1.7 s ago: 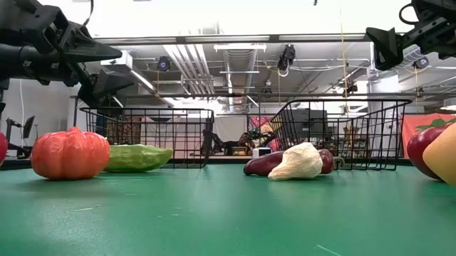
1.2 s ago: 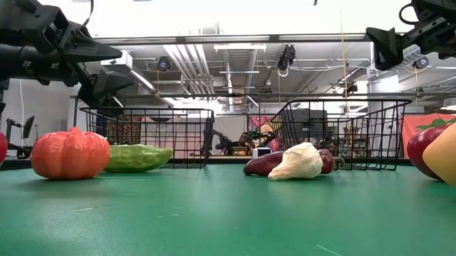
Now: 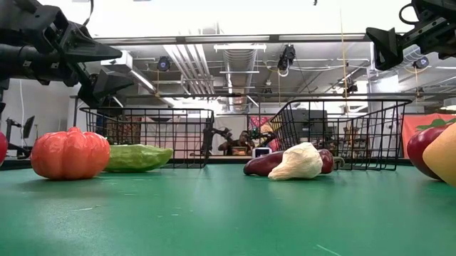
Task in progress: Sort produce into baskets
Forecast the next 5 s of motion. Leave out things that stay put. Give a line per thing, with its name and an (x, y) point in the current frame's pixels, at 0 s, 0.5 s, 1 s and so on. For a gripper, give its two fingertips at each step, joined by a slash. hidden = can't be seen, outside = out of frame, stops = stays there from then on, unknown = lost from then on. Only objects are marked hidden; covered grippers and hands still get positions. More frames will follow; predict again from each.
robot's left gripper: (133, 81)/(121, 57) (135, 57)/(124, 22) (135, 50)/(124, 17) (134, 45)/(123, 11) (141, 49)/(130, 14) (93, 79)/(78, 55) (93, 110)/(83, 111) (87, 114)/(74, 113) (84, 135)/(70, 138) (85, 148)/(74, 152) (88, 146)/(77, 149)
robot's right gripper: (413, 2)/(368, 35) (412, 2)/(367, 35) (383, 15)/(356, 48) (379, 20)/(355, 52) (356, 40)/(349, 62) (357, 41)/(350, 68) (363, 33)/(351, 64) (366, 43)/(354, 74) stops

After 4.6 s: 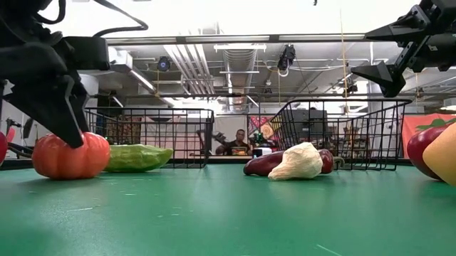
orange pumpkin: (71, 154) (72, 154) (67, 155) (68, 154) (78, 133) (188, 54) (274, 28) (308, 58) (321, 86) (326, 112) (325, 144)
robot's left gripper: (84, 150)/(73, 154) (89, 146)/(77, 148) (86, 146)/(71, 151) (86, 149)/(69, 156) (89, 141)/(73, 146) (198, 48)/(200, 45) (269, 12)/(282, 2) (306, 55)/(323, 52) (315, 84)/(331, 85) (323, 97)/(338, 101) (316, 100)/(332, 106)
robot's right gripper: (367, 42)/(354, 73) (367, 42)/(354, 73) (366, 42)/(354, 73) (366, 42)/(354, 73) (366, 42)/(354, 73) (371, 9)/(355, 44) outside/(360, 29) outside/(359, 32) (372, 11)/(361, 42) stops

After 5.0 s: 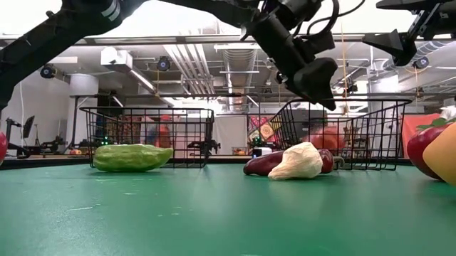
white garlic bulb: (298, 163) (298, 163) (298, 163) (298, 163) (298, 163) (298, 163) (298, 163) (294, 163) (294, 164) (301, 159) (294, 52)
robot's left gripper: (316, 100)/(332, 106) (293, 77)/(304, 77) (214, 45)/(224, 43) (165, 53)/(170, 42) (159, 60)/(164, 56) (171, 51)/(178, 46) (176, 45)/(183, 42) (175, 37)/(181, 34) (176, 38)/(184, 38) (175, 52)/(175, 32) (135, 71)/(132, 38)
robot's right gripper: (373, 12)/(361, 43) (358, 15)/(348, 45) (338, 4)/(329, 35) (321, 5)/(314, 35) (317, 27)/(306, 54) (333, 68)/(310, 86) (323, 132)/(298, 134) (312, 160)/(294, 154) (297, 168)/(284, 163) (302, 156)/(292, 154) (292, 46)/(287, 52)

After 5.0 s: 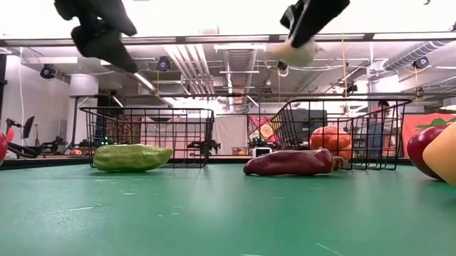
white garlic bulb: (294, 52) (319, 80) hidden hidden hidden hidden hidden hidden hidden hidden hidden
red tomato: (1, 148) (1, 148) (1, 148) (1, 148) (1, 148) (1, 148) (1, 148) (1, 148) (2, 148) (2, 143) (32, 103)
robot's left gripper: (135, 71)/(132, 38) (52, 90)/(49, 72) (7, 68)/outside outside outside (58, 8)/outside outside outside outside outside (20, 97)/outside
robot's right gripper: (292, 46)/(287, 52) (314, 80)/(319, 82) (302, 83)/(312, 87) (294, 75)/(303, 81) (292, 72)/(300, 79) (288, 69)/(296, 77) stops

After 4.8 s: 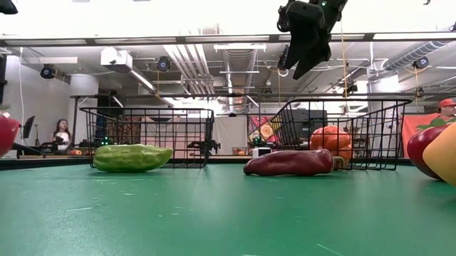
red tomato: (3, 134) (76, 57) (106, 83) (48, 126) (2, 148) (8, 149) (18, 151) (26, 151) (34, 151) (33, 151) (30, 152)
robot's left gripper: outside (87, 47)/(87, 37) (138, 30)/(144, 33) (161, 54)/(164, 54) (126, 53)/(126, 47) (52, 56)/(49, 46) (40, 87)/(36, 84) (16, 92)/(23, 93) outside (25, 130)/(27, 136) (27, 126)/(31, 136)
robot's right gripper: (287, 67)/(294, 77) (287, 66)/(294, 77) (291, 68)/(297, 78) (291, 65)/(297, 74) (292, 68)/(298, 77) (296, 75)/(300, 84) (295, 71)/(297, 83) (295, 70)/(297, 83) (289, 71)/(292, 83) stops

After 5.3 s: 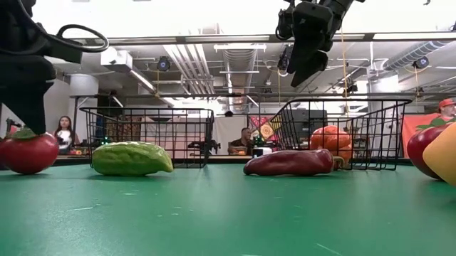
red tomato: (28, 152) (15, 152) (6, 151) (7, 150) (15, 151) (23, 151) (33, 151) (48, 151) (51, 153) (41, 152) (43, 152)
robot's left gripper: (33, 122)/(38, 133) (23, 132)/(28, 147) (23, 138)/(32, 152) (20, 139)/(30, 152) (28, 128)/(37, 137) (32, 118)/(35, 124) (56, 96)/(55, 94) (34, 104)/(42, 110) (35, 124)/(41, 136) (47, 139)/(53, 152) (47, 147)/(53, 159)
robot's right gripper: (289, 71)/(292, 84) (288, 70)/(292, 84) (287, 70)/(291, 83) (287, 70)/(291, 83) (287, 70)/(291, 83) (288, 68)/(291, 83) (278, 65)/(282, 80) (279, 69)/(281, 85) (278, 65)/(281, 83) (278, 65)/(281, 83) (275, 63)/(278, 81)

